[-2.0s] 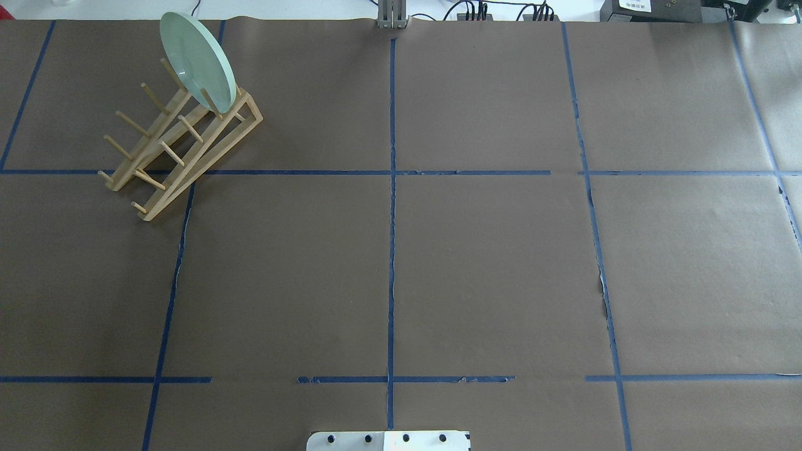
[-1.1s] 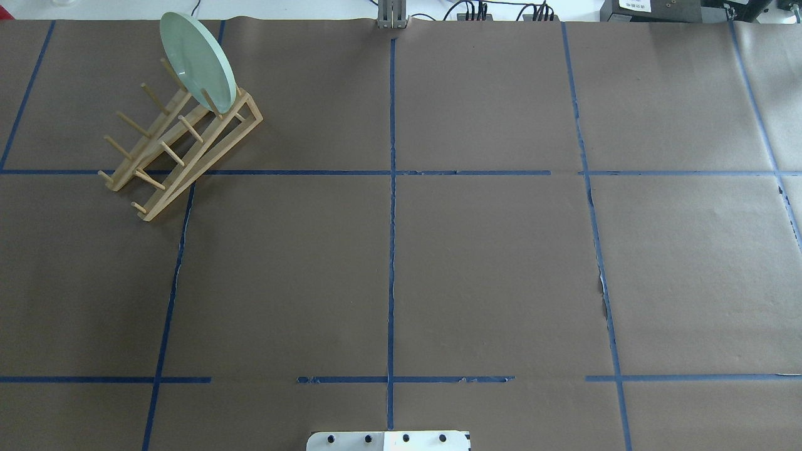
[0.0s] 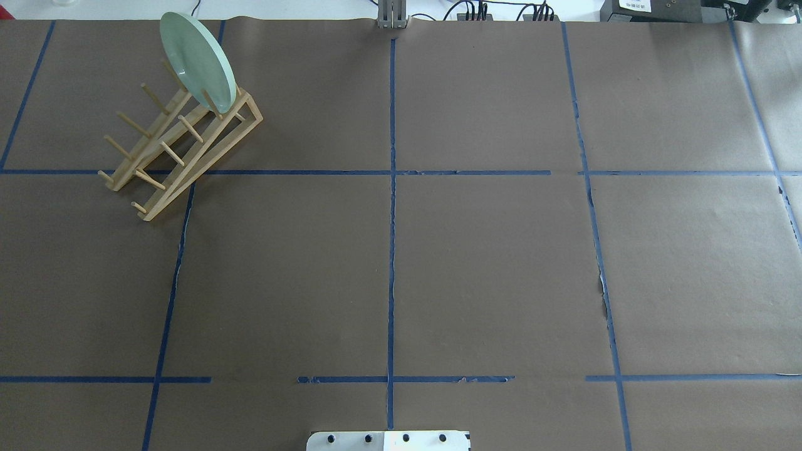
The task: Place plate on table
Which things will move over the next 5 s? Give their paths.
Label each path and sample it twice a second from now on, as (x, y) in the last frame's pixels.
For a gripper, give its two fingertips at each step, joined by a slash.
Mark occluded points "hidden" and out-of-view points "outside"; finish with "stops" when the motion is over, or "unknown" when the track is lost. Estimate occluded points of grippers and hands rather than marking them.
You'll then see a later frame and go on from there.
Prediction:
robot's left gripper: outside outside/(16, 7) (73, 49)/(90, 7) (136, 57)/(142, 9) (176, 57)/(183, 14) (187, 53)/(193, 19) (193, 46)/(197, 24) (196, 42)/(200, 22) (199, 38)/(201, 24) (199, 33)/(201, 27) (199, 28)/(199, 27)

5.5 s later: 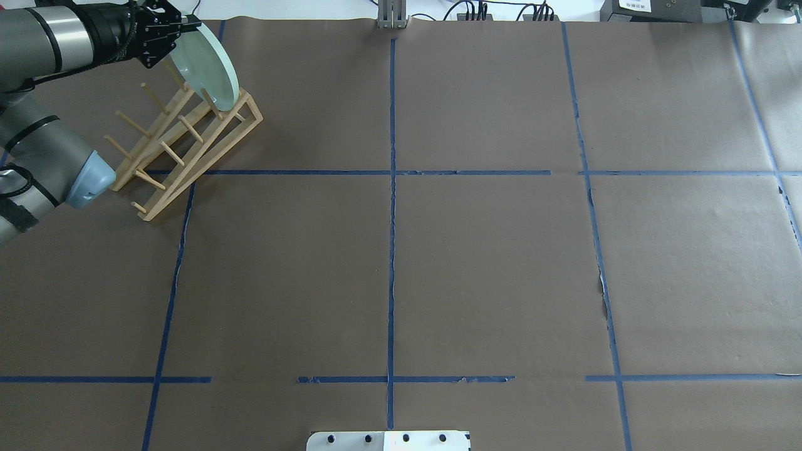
pale green plate: (203, 61) (202, 61) (200, 60) (198, 59) (184, 42) (168, 21) (182, 29) (196, 37) (233, 95) (263, 163) (267, 183)
robot's left gripper: (199, 25)/(199, 24) (195, 21)/(195, 20) (187, 23)/(187, 22) (183, 19)/(183, 18) outside outside outside outside (256, 35)/(257, 34) (304, 149)/(305, 149) (314, 202)/(315, 202)

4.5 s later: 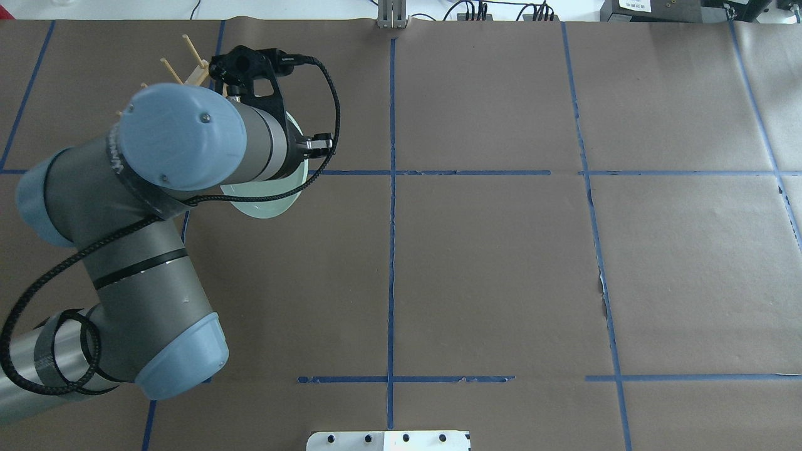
pale green plate: (263, 162) (267, 182) (273, 204) (280, 224) (282, 236) stops
robot's left gripper: (303, 146)/(304, 146) (314, 200)/(315, 200) (312, 234)/(313, 234) (309, 238)/(323, 244) (301, 228)/(347, 248) (279, 179)/(333, 195) (170, 85)/(227, 96) (7, 60)/(65, 76) outside outside outside

